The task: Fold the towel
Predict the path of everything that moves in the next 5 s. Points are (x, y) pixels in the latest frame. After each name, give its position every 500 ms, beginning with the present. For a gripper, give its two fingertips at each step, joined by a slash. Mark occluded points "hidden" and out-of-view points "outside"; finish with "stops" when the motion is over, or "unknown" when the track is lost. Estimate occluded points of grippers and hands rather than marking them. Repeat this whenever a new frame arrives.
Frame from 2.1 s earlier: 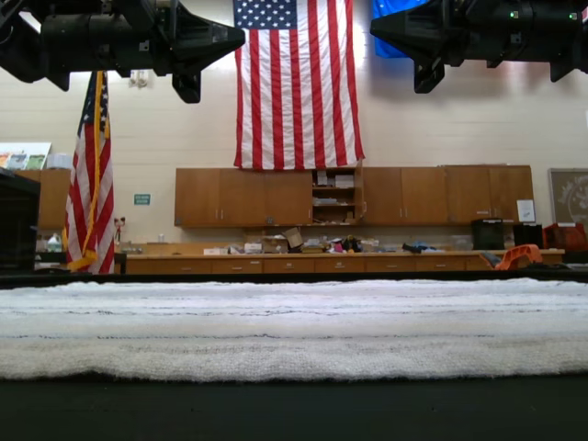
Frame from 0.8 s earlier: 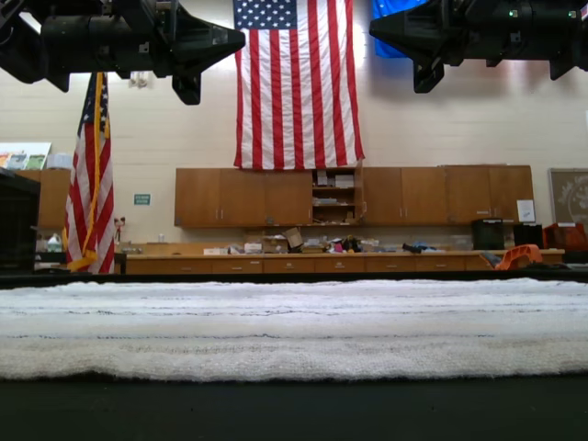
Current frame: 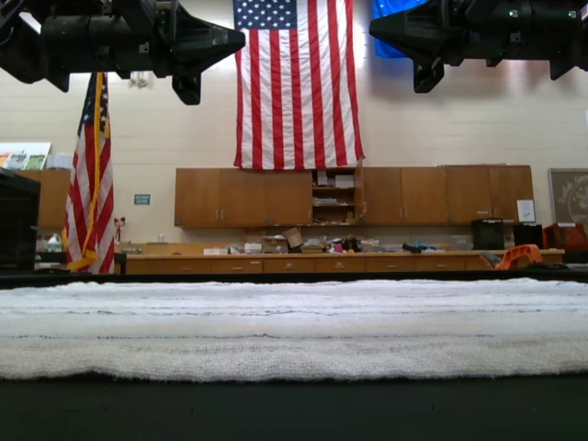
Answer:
left gripper: (245, 37)/(243, 42) (245, 37)/(243, 42) (245, 36)/(243, 42) (234, 78)/(231, 83) (176, 180)/(170, 180) (107, 242)/(92, 240) (95, 259)/(73, 257) (90, 270)/(71, 268) (84, 281)/(69, 278) (80, 288)/(65, 285) (78, 288)/(58, 284)

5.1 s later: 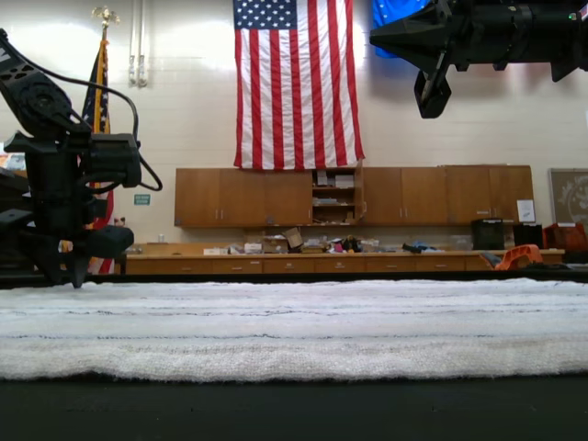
white striped towel: (294, 325) (294, 325) (290, 321) (287, 316) (285, 313) (284, 310) (285, 309) (288, 312) (288, 316) (288, 320) (288, 322)
left gripper: (77, 289)/(57, 284) (81, 288)/(74, 285) (118, 253)/(112, 252) (154, 219)/(150, 219) (215, 211)/(210, 211) (276, 203)/(271, 204) (340, 195)/(334, 196) (408, 187)/(401, 189) (418, 184)/(405, 195) (428, 181)/(408, 202) (374, 149)/(344, 176)
right gripper: (369, 36)/(370, 41) (369, 36)/(370, 41) (370, 29)/(371, 34) (371, 22)/(372, 28) (373, 17)/(374, 23) (375, 12)/(376, 18) (376, 9)/(377, 15) outside outside outside outside

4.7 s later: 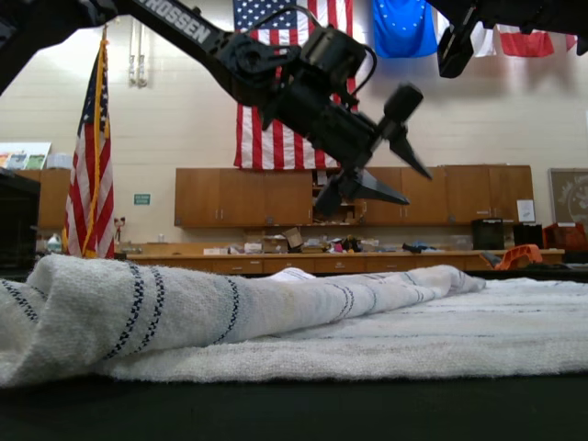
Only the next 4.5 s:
white striped towel: (288, 322) (288, 322) (288, 322) (288, 322) (288, 322) (288, 322) (288, 322) (288, 322) (290, 320) (303, 304)
left gripper: (432, 179)/(410, 204) (335, 130)/(300, 157) (248, 111)/(217, 134) (250, 124)/(217, 147) (252, 135)/(218, 158) (253, 136)/(219, 159) (254, 136)/(220, 159) stops
right gripper: outside outside (408, 89)/(410, 94) (442, 171)/(434, 169) (472, 241)/(456, 234) (482, 265)/(466, 257) (487, 282)/(468, 273) (482, 287)/(461, 278) (469, 270)/(462, 267) (462, 231)/(458, 229)

